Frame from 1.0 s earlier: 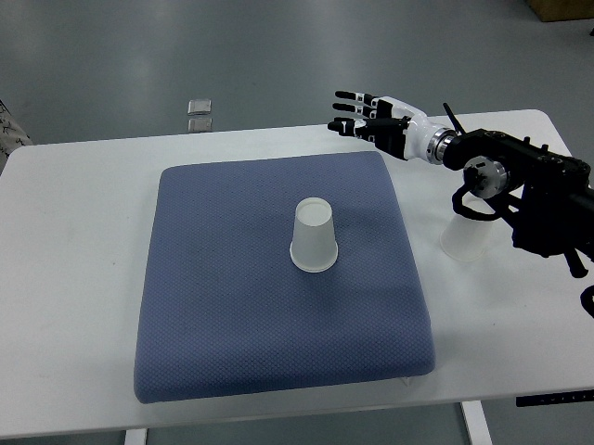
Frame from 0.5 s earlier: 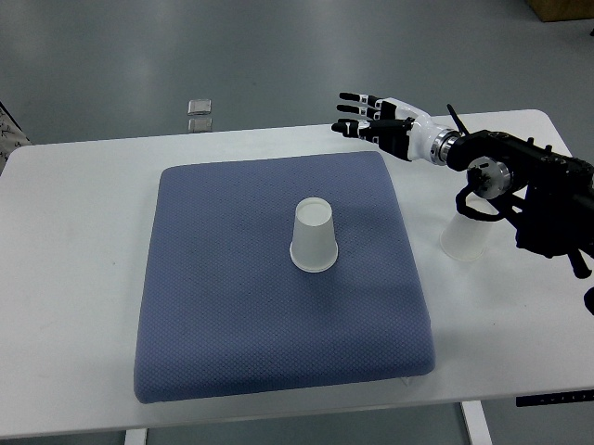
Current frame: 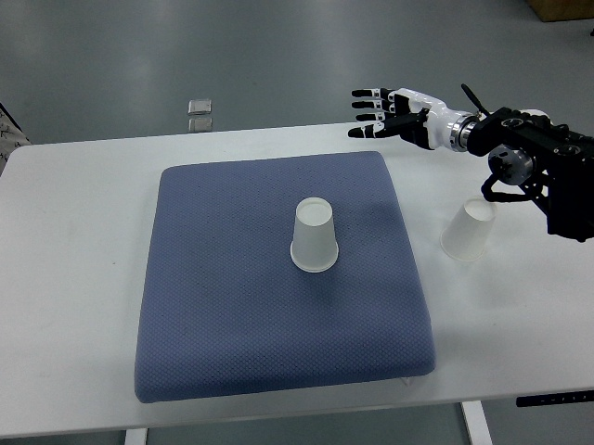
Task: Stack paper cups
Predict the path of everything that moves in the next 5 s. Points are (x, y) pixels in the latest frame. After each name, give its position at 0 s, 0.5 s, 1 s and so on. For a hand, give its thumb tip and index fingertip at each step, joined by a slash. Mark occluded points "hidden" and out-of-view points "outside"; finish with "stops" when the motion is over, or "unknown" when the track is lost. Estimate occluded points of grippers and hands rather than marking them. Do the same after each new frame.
white paper cup: (468, 229) (468, 229) (468, 229) (468, 229) (468, 229) (468, 229) (469, 229) (452, 190) (361, 167) (312, 182) (316, 186)
five-fingered robot hand: (350, 133)/(353, 93) (427, 176)/(411, 129) (469, 210)/(440, 164) (473, 232)/(438, 187) (475, 243)/(442, 201) (475, 242)/(448, 211) (475, 241)/(453, 216) (458, 203)/(435, 179) (372, 179)/(341, 156) (326, 194)/(289, 175) (328, 197)/(293, 180)

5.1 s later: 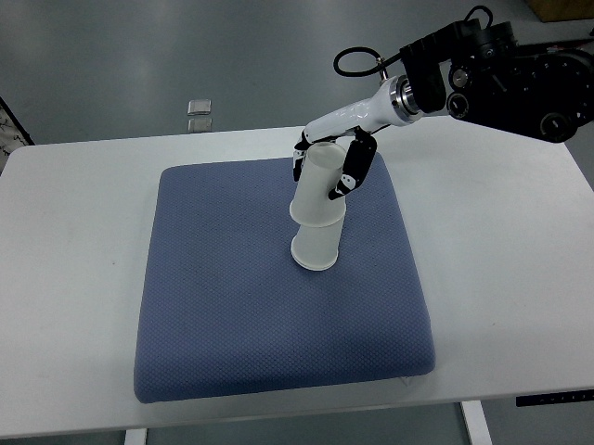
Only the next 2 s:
white paper cup: (319, 185) (322, 182) (315, 188) (311, 213) (307, 233)
five-fingered robot hand: (330, 197)/(296, 180) (333, 193)/(299, 176) (326, 199)/(291, 184) (330, 202)/(281, 174) (333, 205)/(273, 167)

